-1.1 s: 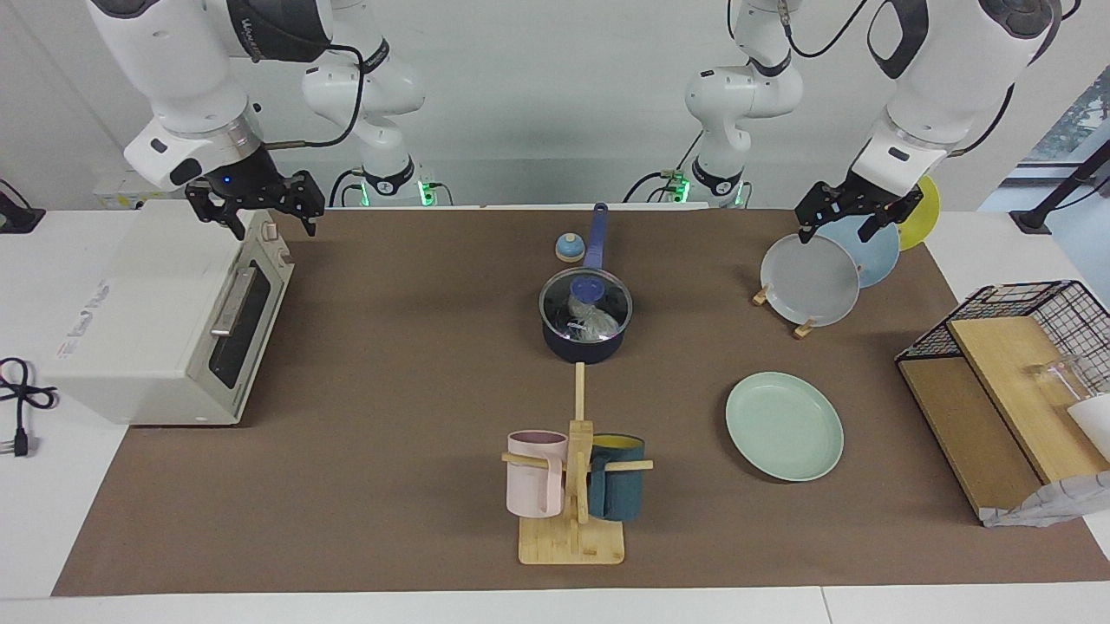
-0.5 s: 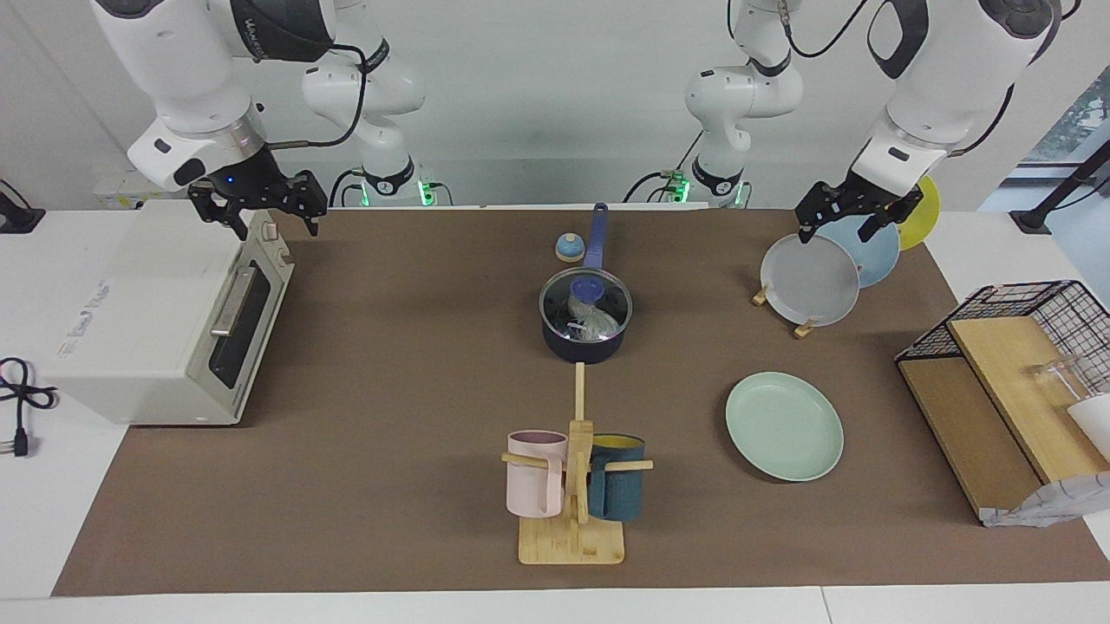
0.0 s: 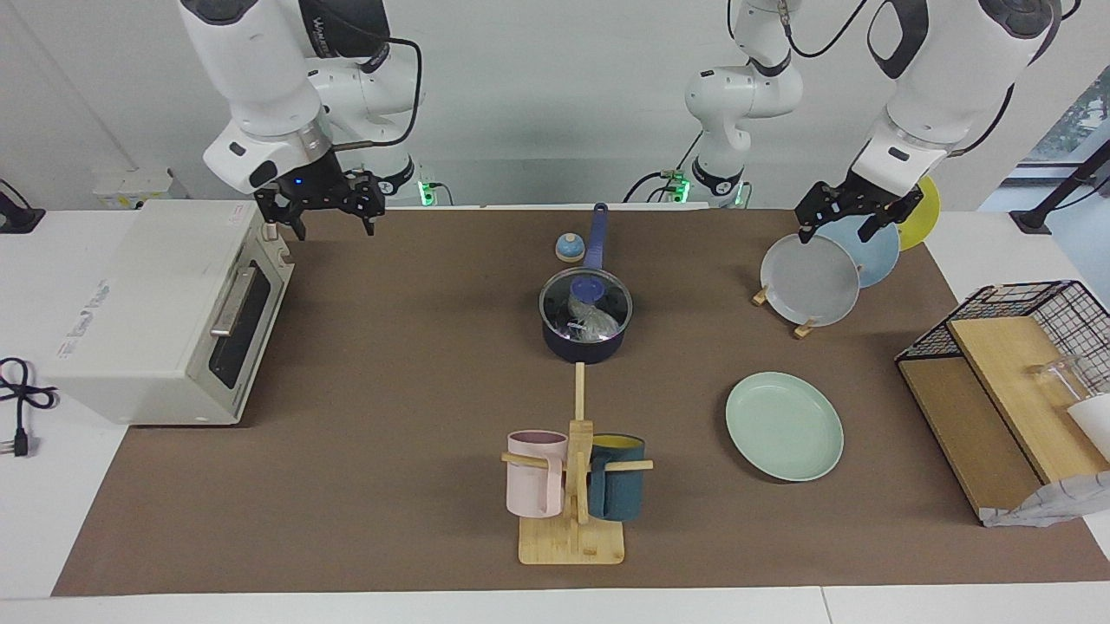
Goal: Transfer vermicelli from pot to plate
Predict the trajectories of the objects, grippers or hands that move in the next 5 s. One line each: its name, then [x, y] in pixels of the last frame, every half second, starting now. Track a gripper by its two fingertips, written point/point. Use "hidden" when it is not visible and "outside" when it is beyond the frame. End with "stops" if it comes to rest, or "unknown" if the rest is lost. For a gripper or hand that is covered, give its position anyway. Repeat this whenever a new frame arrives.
glass lid with blue knob: [586, 305] [586, 305] [586, 305] [586, 305] [586, 305] [586, 305] [585, 303] [513, 331] [438, 357] [400, 377] [389, 381]
robot's left gripper: [807, 239]/[863, 236] [807, 239]/[863, 236] [807, 239]/[863, 236] [807, 239]/[863, 236] [807, 239]/[863, 236] [807, 239]/[863, 236] [807, 238]/[863, 236] [806, 238]/[862, 236] [681, 256]/[735, 252] [567, 306]/[613, 301] [565, 322]/[610, 317]
robot's right gripper: [303, 236]/[366, 232] [435, 250]/[494, 249] [544, 275]/[597, 275] [563, 288]/[612, 287] [563, 297]/[608, 296] [568, 298]/[602, 297] [568, 295]/[602, 294] [496, 320]/[532, 315] [408, 352]/[446, 341] [375, 370]/[411, 361] [370, 379]/[405, 369]

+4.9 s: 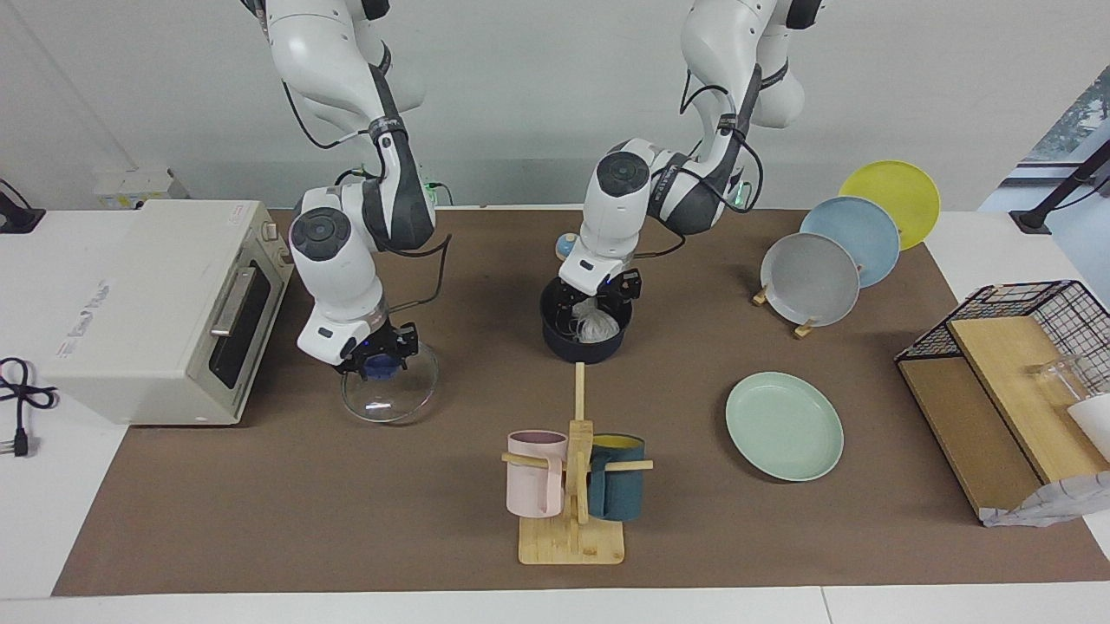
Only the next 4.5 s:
white vermicelli bundle: [591, 319] [591, 321] [597, 317] [635, 313] [746, 371] [789, 409] [787, 419] stops
robot's left gripper: [567, 320]/[612, 314] [565, 326]/[608, 324] [587, 330]/[596, 330] [642, 284]/[648, 284] [793, 357]/[799, 356] [800, 413]/[805, 413] [792, 415]/[812, 415] [818, 332]/[871, 327] [815, 249]/[870, 243] [803, 244]/[859, 240]
robot's right gripper: [369, 378]/[403, 369] [369, 378]/[403, 368] [359, 376]/[408, 362] [330, 337]/[386, 323] [287, 262]/[349, 251] [274, 251]/[336, 242] [258, 250]/[320, 242] [255, 249]/[318, 242] [263, 246]/[326, 237] [270, 246]/[332, 236]

